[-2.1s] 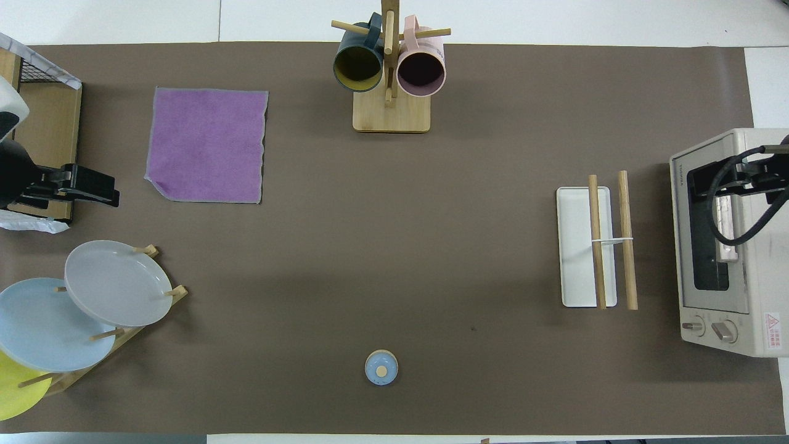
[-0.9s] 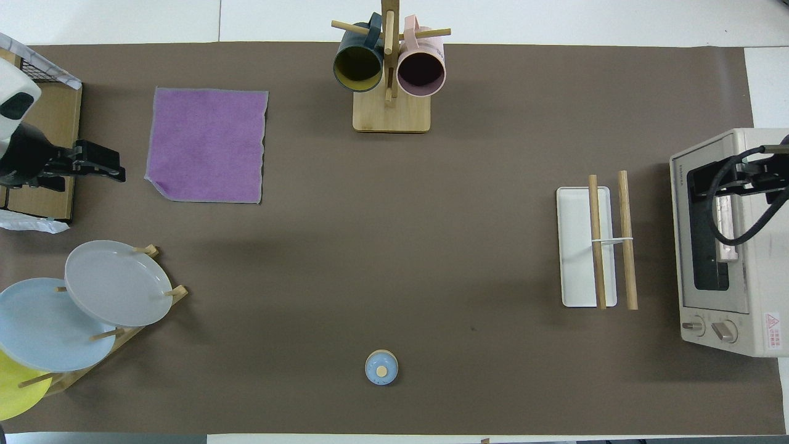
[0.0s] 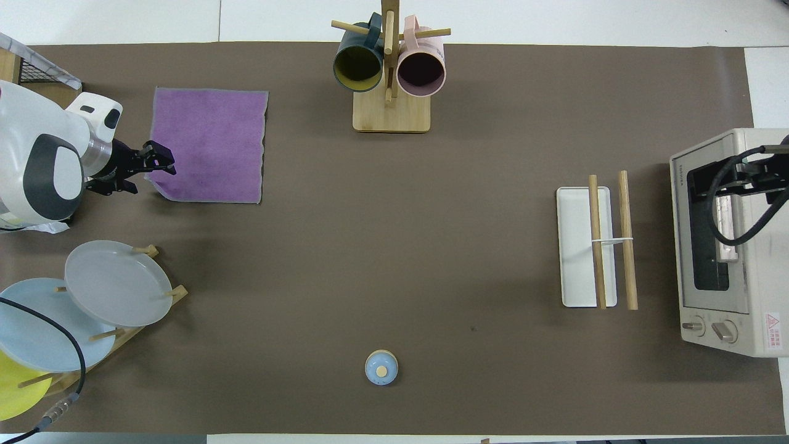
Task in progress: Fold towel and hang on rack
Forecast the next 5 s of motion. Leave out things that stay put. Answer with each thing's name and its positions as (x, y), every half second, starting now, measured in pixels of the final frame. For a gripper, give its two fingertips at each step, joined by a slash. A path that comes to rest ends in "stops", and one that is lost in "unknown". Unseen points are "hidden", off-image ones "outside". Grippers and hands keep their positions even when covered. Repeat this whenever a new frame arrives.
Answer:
purple and grey towel: (207, 146) (207, 146) (207, 146) (206, 146) (209, 146) (225, 149) (242, 153) (248, 157) stops
robot's left gripper: (170, 169)/(135, 187) (165, 174)/(142, 189) (157, 184)/(155, 185) (150, 184)/(149, 184) (144, 176)/(143, 176) (200, 167)/(199, 167) (264, 182)/(263, 182) (267, 187)/(232, 183) (242, 168)/(200, 175) (237, 167)/(206, 180) (243, 170)/(218, 181)

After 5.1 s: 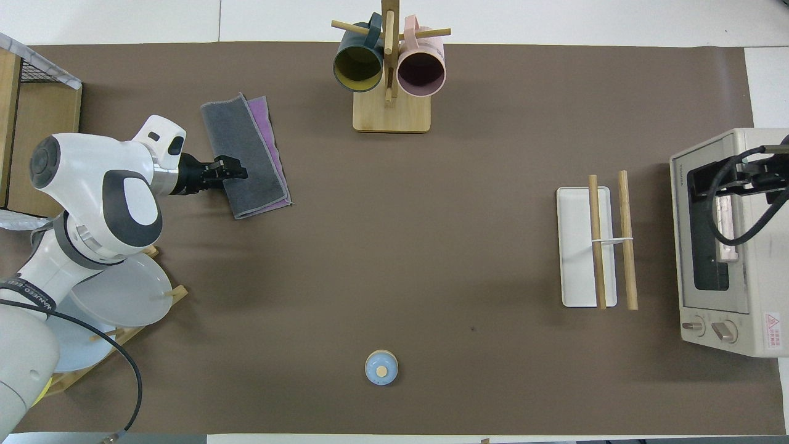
purple and grey towel: (248, 157) (248, 157) (248, 152) (254, 154) (265, 151) (287, 155) (314, 164) (342, 171) (367, 178) (374, 180) (374, 180)
robot's left gripper: (243, 171)/(221, 181) (237, 178)/(232, 180) (237, 175)/(236, 176) (243, 144)/(243, 145) (261, 123)/(261, 124) (273, 121)/(274, 123) (306, 129)/(307, 130) (333, 137)/(334, 138) (367, 146)/(369, 147) stops
robot's right gripper: (769, 195)/(697, 195) (769, 195)/(697, 195) (769, 195)/(697, 195) (769, 195)/(697, 195) (769, 195)/(697, 195) (757, 195)/(687, 195) (649, 193)/(607, 148) (522, 170)/(525, 97) (450, 194)/(460, 120) (406, 212)/(418, 139) (395, 209)/(408, 140)

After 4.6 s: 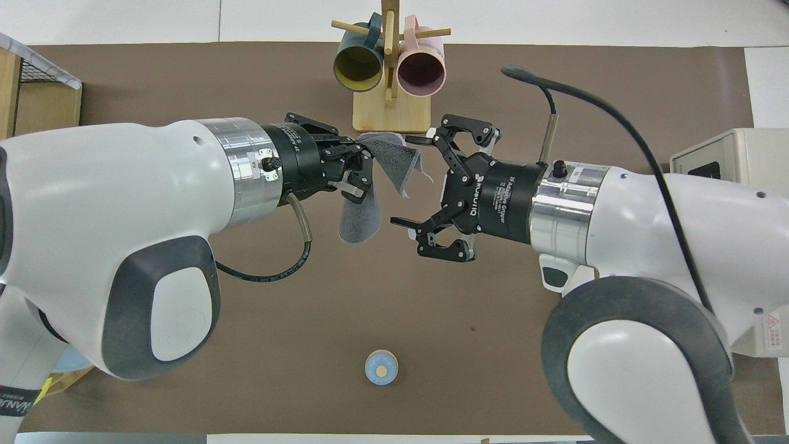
purple and grey towel: (374, 180) (373, 180) (371, 180) (370, 179) (373, 184) (414, 198) (489, 213) (555, 224) (598, 235) (621, 240) (624, 243)
robot's left gripper: (368, 146)/(370, 147) (368, 145)/(369, 146) (368, 145)/(369, 146) (368, 145)/(369, 146) (369, 145)/(377, 152) (345, 133)/(391, 175) (314, 137)/(355, 188) (263, 126)/(286, 187) (221, 127)/(221, 189) (189, 151)/(157, 196) (154, 172)/(96, 193)
robot's right gripper: (396, 217)/(409, 144) (396, 205)/(409, 137) (392, 175)/(400, 134) (391, 150)/(391, 148) (391, 149)/(391, 148) (426, 181)/(426, 179) (516, 189)/(515, 189) (584, 205)/(583, 204) (641, 219)/(640, 219) (675, 226)/(674, 226) (675, 235)/(674, 235)

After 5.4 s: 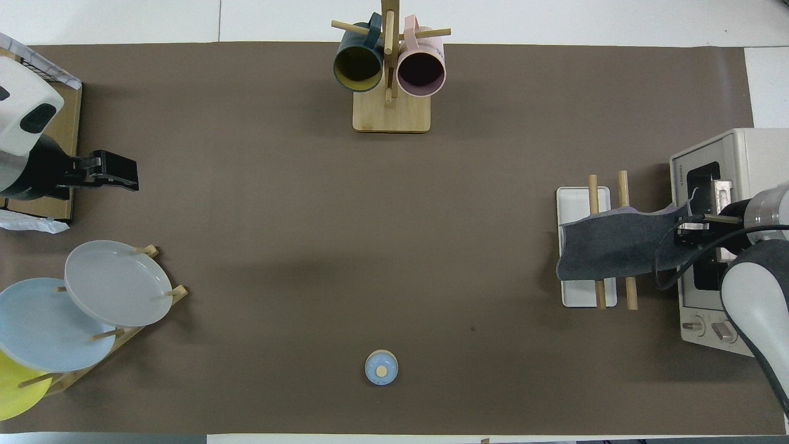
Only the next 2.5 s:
purple and grey towel: (626, 243) (609, 246) (600, 247) stops
robot's left gripper: (131, 183)/(66, 192) (119, 196)/(53, 198) (122, 176)/(57, 178) stops
robot's right gripper: (680, 237)/(679, 237) (686, 242)/(673, 240) (725, 235)/(670, 231) (736, 225)/(675, 224) (742, 217)/(679, 218) (746, 209)/(679, 213)

